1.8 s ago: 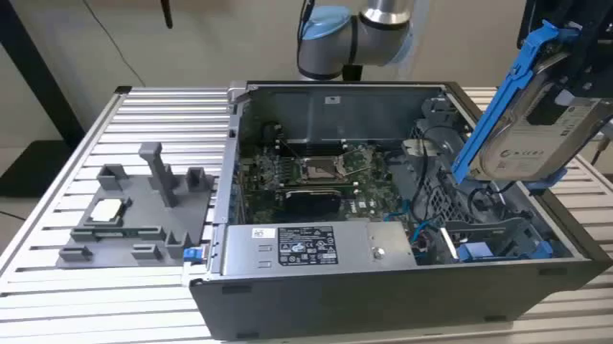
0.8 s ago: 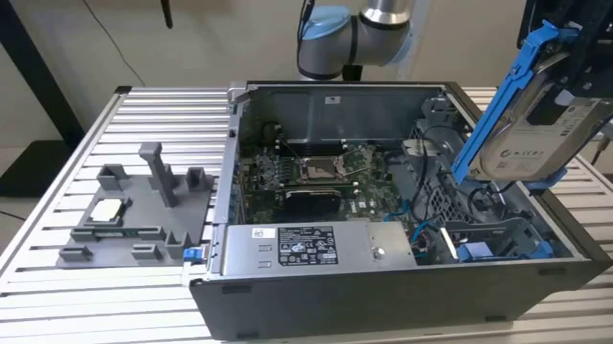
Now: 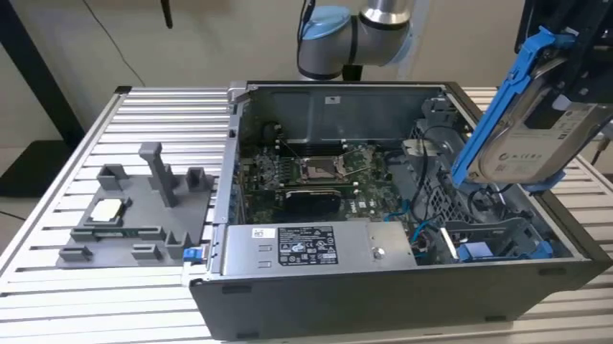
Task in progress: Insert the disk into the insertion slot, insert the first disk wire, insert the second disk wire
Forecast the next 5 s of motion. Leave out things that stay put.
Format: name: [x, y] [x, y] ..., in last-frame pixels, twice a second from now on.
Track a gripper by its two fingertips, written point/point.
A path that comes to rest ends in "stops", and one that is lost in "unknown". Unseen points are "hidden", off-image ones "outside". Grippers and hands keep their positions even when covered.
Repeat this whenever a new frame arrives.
hard disk in blue caddy: [542, 118] [537, 125] [534, 132] [532, 138] [531, 139] [530, 140] [530, 141] [527, 146] [525, 150] [523, 156] [522, 161]
gripper: [520, 111]/[535, 125] [518, 118]/[532, 133] [515, 125]/[529, 140] [514, 129]/[528, 144] [514, 131]/[527, 146] [513, 131]/[527, 146] [513, 132]/[526, 147] [510, 136]/[524, 151] [508, 141]/[522, 156] [508, 146]/[521, 161] [510, 152]/[523, 167]

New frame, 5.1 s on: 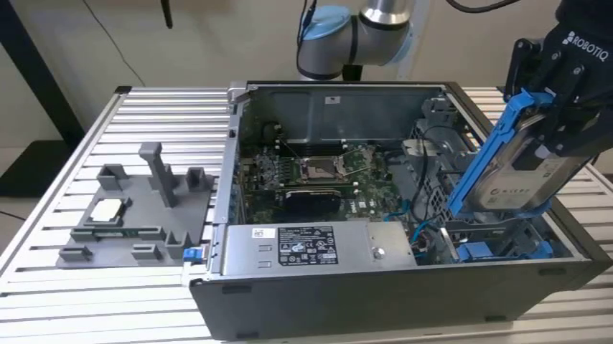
hard disk in blue caddy: [522, 161] [521, 165] [519, 168] [518, 172] [516, 176] [515, 181] [514, 187] [512, 193] [510, 198] [508, 202] [505, 207]
gripper: [510, 153]/[523, 168] [509, 155]/[522, 170] [508, 158]/[521, 173] [506, 162]/[518, 177] [505, 166]/[517, 181] [506, 171]/[518, 186] [507, 177]/[519, 193] [506, 183]/[518, 198] [502, 188]/[514, 203] [498, 193]/[509, 209] [495, 198]/[506, 214]

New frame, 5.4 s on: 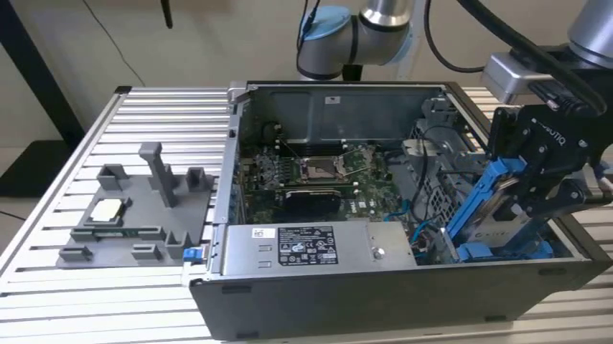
hard disk in blue caddy: [503, 211] [497, 222] [490, 234] [484, 245] [478, 256] stops
gripper: [492, 201]/[503, 217] [491, 198]/[506, 219] [494, 193]/[509, 215] [493, 189]/[508, 210] [490, 183]/[504, 204] [487, 176]/[501, 196] [482, 168]/[495, 188] [480, 168]/[492, 187] stops

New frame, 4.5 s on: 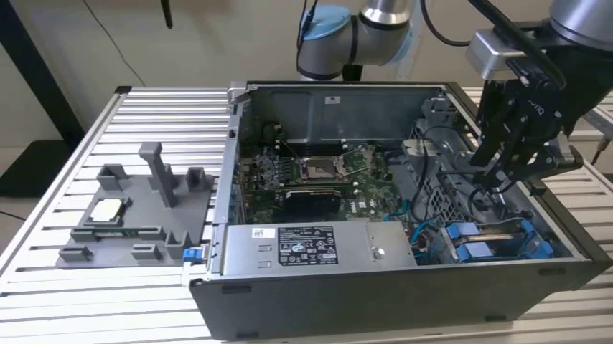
gripper: [479, 165]/[490, 184] [479, 167]/[489, 184] [480, 170]/[487, 182] [482, 173]/[485, 179] [482, 173]/[485, 179] [481, 174]/[485, 179] [481, 175]/[485, 181] [482, 177]/[485, 183] [482, 181]/[486, 187] [483, 185]/[486, 191] [483, 189]/[487, 195]

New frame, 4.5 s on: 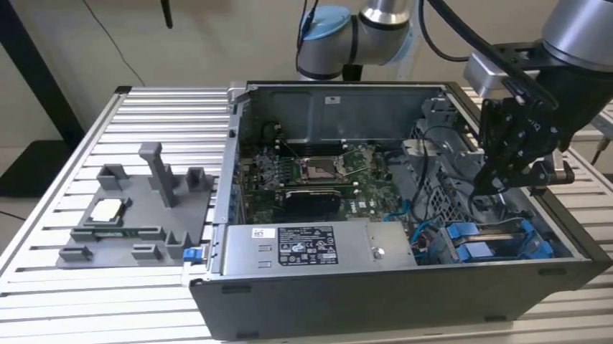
gripper: [483, 185]/[486, 191] [483, 189]/[487, 195] [484, 193]/[488, 199] [485, 197]/[489, 203] [486, 200]/[490, 206] [491, 202]/[495, 208] [495, 203]/[499, 209] stops

